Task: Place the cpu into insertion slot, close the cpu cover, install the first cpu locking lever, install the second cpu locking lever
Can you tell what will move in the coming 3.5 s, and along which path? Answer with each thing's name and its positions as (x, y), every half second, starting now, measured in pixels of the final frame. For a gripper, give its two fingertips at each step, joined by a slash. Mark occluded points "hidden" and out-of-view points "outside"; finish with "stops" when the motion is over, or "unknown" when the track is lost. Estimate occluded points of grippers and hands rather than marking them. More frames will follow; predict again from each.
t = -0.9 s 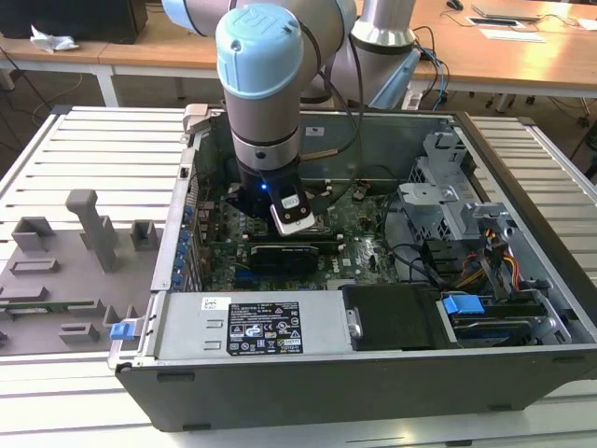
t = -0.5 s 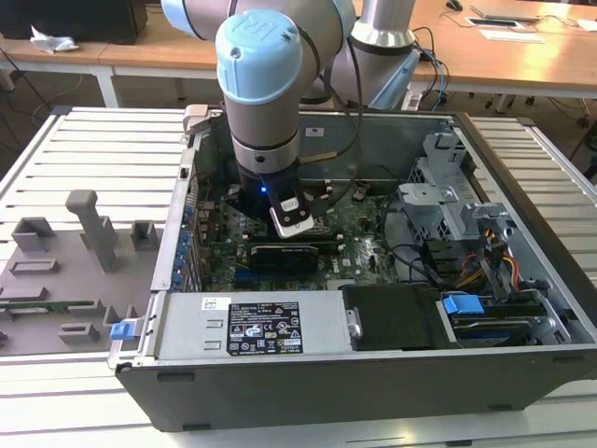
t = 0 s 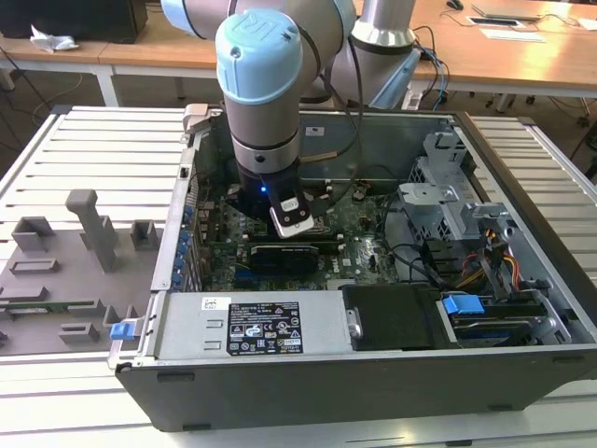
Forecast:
gripper: (275, 230)/(275, 230) (275, 225)/(275, 225) (279, 224)/(278, 224) (292, 225)/(291, 225) (299, 222)/(298, 222) (298, 212)/(298, 212) (300, 208)/(299, 208) (301, 205)/(300, 205)

